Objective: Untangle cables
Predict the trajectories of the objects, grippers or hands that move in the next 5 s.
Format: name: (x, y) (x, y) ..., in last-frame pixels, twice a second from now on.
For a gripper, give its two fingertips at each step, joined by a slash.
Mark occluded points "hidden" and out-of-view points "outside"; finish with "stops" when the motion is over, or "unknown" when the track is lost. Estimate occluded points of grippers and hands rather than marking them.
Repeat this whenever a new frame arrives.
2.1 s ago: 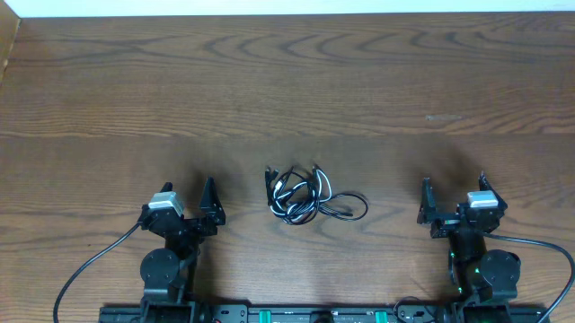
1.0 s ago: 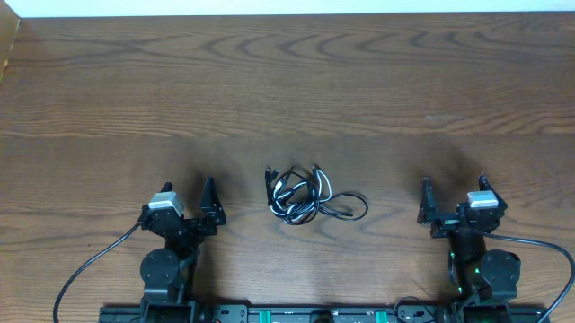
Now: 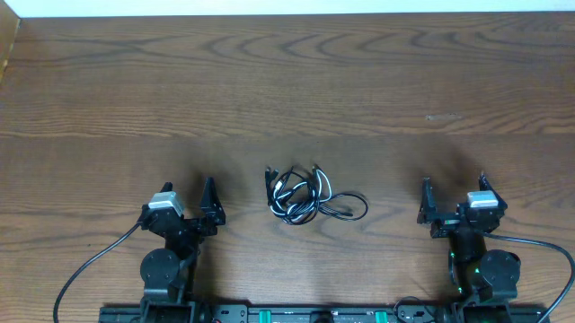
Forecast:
robot's left gripper: (171, 183)/(210, 179) (171, 183)/(210, 179) (171, 183)/(210, 179) (171, 183)/(209, 179) (174, 183)/(212, 180) (178, 184)/(216, 180) (181, 180)/(218, 176) stops

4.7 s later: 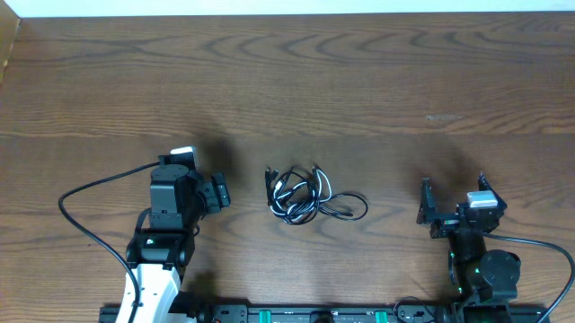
robot's left gripper: (184, 179)/(221, 174) (183, 178)/(220, 173) (186, 177)/(222, 172) (186, 177)/(223, 171) (186, 177)/(223, 172) (186, 177)/(223, 172) (186, 177)/(223, 172) (186, 177)/(223, 172) (186, 177)/(223, 172) (191, 176)/(227, 172) (208, 171)/(244, 173)

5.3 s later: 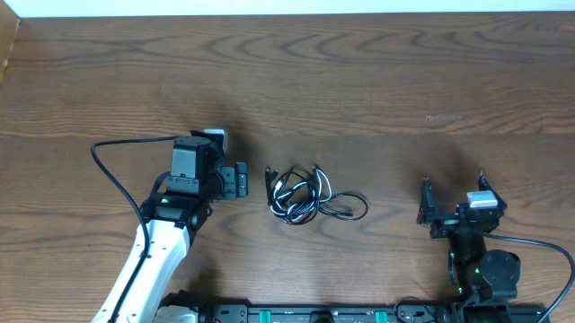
robot's left gripper: (208, 166)/(245, 169) (208, 166)/(245, 169) (213, 170)/(249, 173) (220, 171)/(255, 175) (235, 174)/(269, 186) stops

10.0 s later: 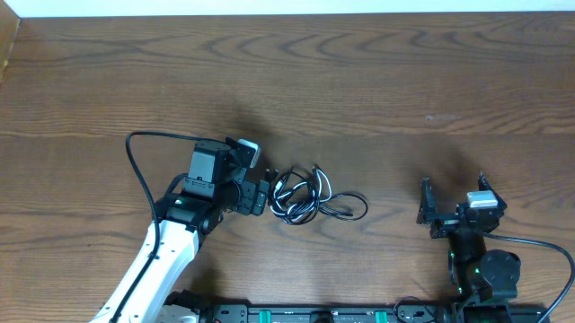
robot's left gripper: (235, 173)/(269, 188) (235, 174)/(269, 188) (235, 173)/(269, 188) (235, 174)/(269, 188) (235, 174)/(269, 188) (231, 173)/(265, 186) (230, 172)/(264, 186) (230, 172)/(264, 186) (229, 165)/(264, 178) (226, 140)/(264, 155) (250, 153)/(285, 173)

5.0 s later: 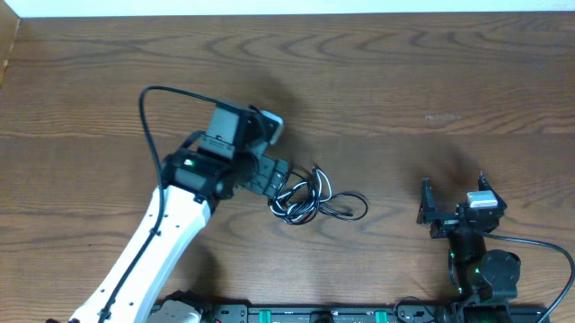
black cable: (312, 198) (312, 198) (312, 198) (312, 199) (314, 200) (315, 196) (319, 180) (323, 163) (337, 157) (357, 157) (335, 151)
white cable: (299, 193) (299, 193) (299, 193) (299, 193) (301, 194) (303, 190) (307, 174) (310, 159) (325, 153) (348, 153) (323, 146)
robot's left gripper: (250, 153)/(285, 173) (256, 166)/(290, 187) (274, 179)/(304, 202) (289, 188)/(316, 213) (297, 191)/(320, 216) (306, 208)/(308, 210) (317, 183)/(319, 185) (317, 169)/(320, 171) (355, 173)/(357, 176) (359, 175)/(361, 178) (323, 162)/(325, 165)
robot's right gripper: (424, 182)/(475, 178) (424, 182)/(475, 178) (424, 182)/(475, 178) (424, 182)/(475, 178) (424, 182)/(475, 178) (424, 182)/(475, 178) (424, 182)/(475, 178) (429, 181)/(480, 178) (410, 184)/(458, 169) (399, 193)/(436, 177) (379, 166)/(404, 154)

